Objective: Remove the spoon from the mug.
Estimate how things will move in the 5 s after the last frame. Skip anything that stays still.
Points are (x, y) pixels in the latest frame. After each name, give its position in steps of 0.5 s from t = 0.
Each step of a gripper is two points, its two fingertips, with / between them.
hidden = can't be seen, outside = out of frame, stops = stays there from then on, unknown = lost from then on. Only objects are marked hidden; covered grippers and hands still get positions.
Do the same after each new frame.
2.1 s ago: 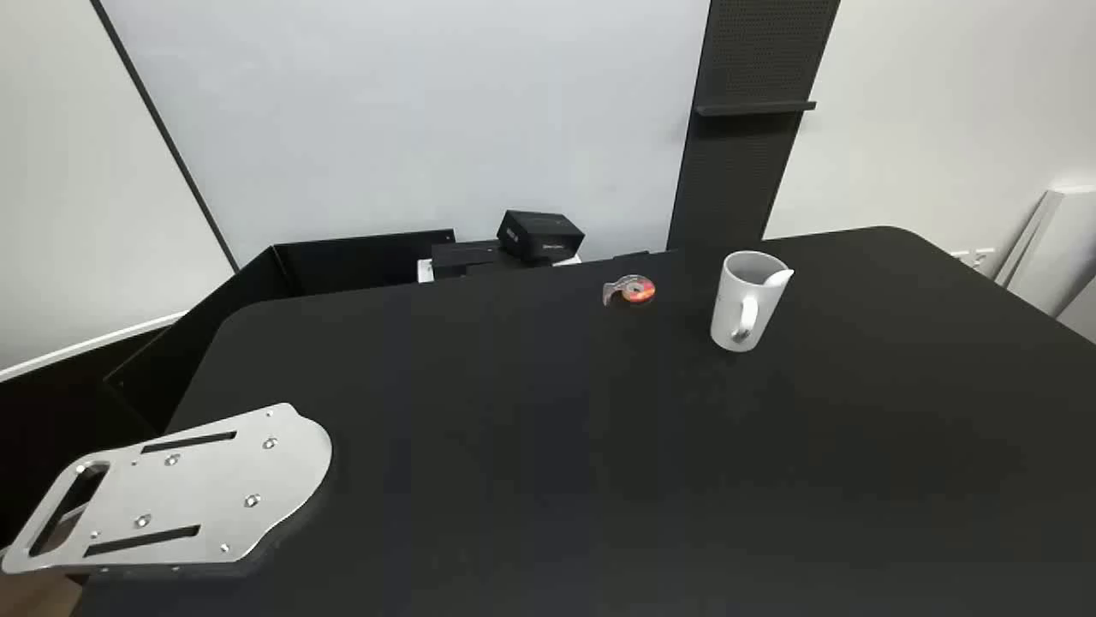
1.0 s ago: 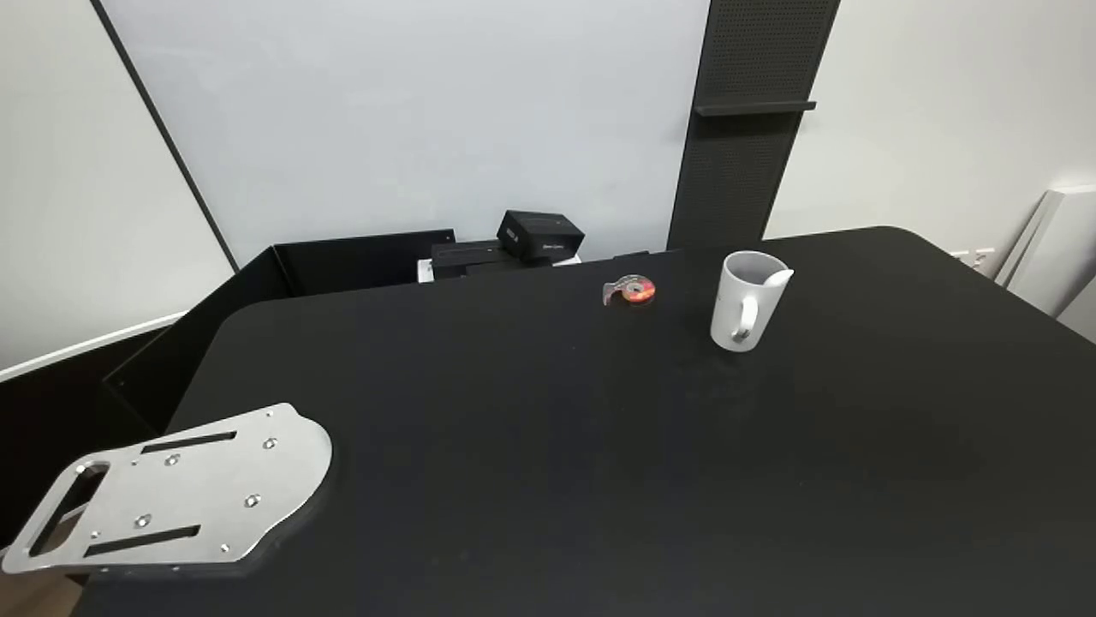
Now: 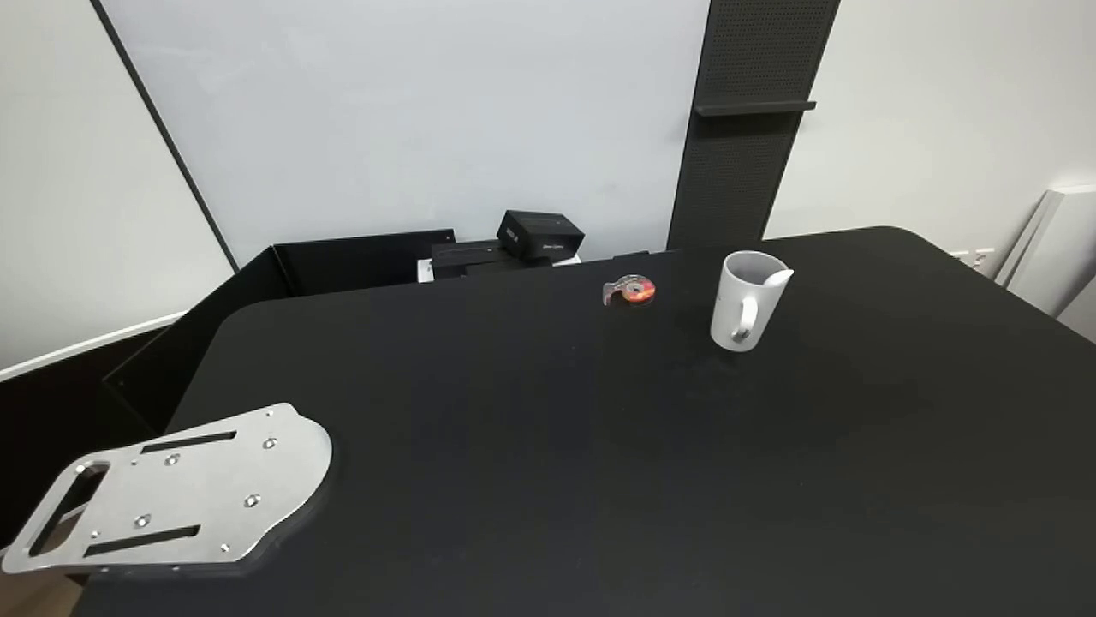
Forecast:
gripper: outside outside/(1024, 139) (1047, 153)/(959, 144) (966, 163)/(886, 132) (907, 173)/(837, 136) (874, 203)/(807, 166) (869, 213)/(802, 177) (869, 213)/(802, 177) (868, 219)/(801, 183) (862, 232)/(797, 198) (851, 250)/(788, 217)

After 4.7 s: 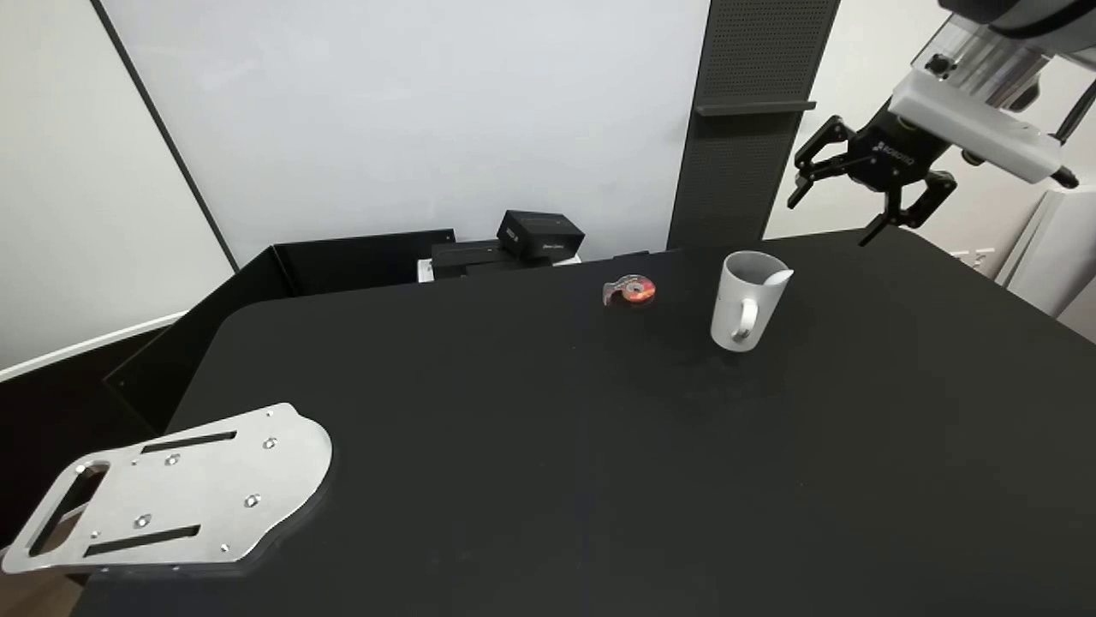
white plastic spoon: (760, 302) (760, 302) (760, 302) (760, 302) (760, 302) (760, 302) (760, 302) (757, 297) (757, 276) (779, 239) (802, 201)
gripper: (857, 241)/(793, 207) (845, 255)/(783, 222) (834, 264)/(773, 232) (827, 270)/(767, 238) (823, 277)/(764, 245) (814, 280)/(765, 254) (793, 276)/(774, 266) (781, 262)/(778, 260) (766, 235)/(764, 233) (758, 173)/(756, 172) (782, 128)/(780, 127)

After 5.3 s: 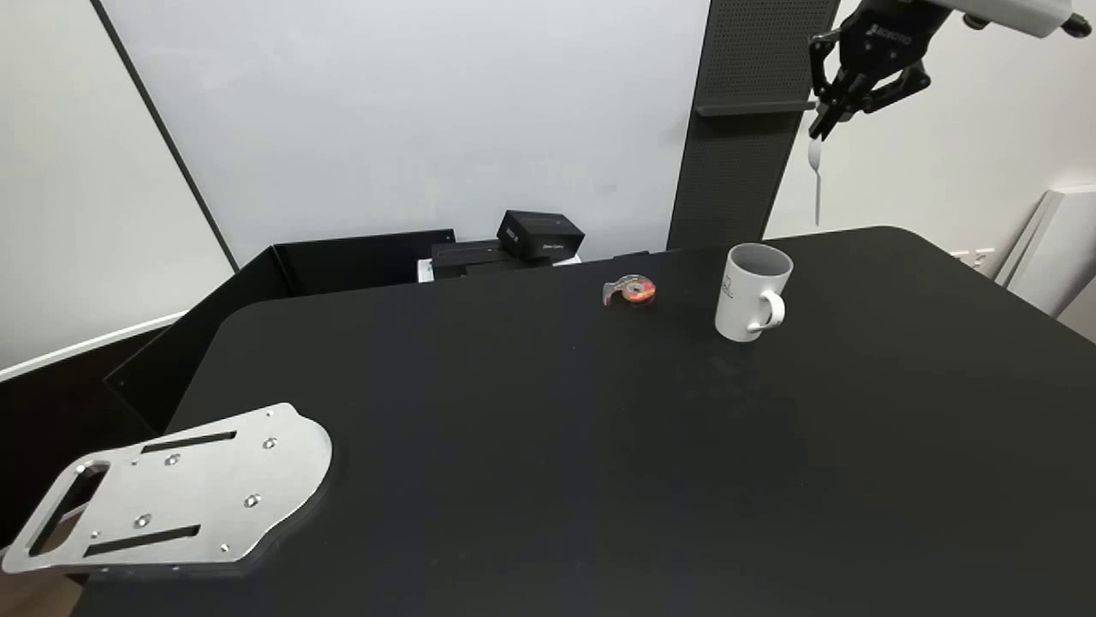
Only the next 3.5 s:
white plastic spoon: (817, 177) (850, 229) (883, 281) (911, 329) (912, 350) stops
gripper: (817, 136)/(814, 135) (857, 197)/(855, 196) (887, 263)/(884, 263) (892, 305)/(890, 305) (894, 304)/(865, 304) (873, 261)/(816, 261) (893, 249)/(836, 254) (885, 232)/(829, 237)

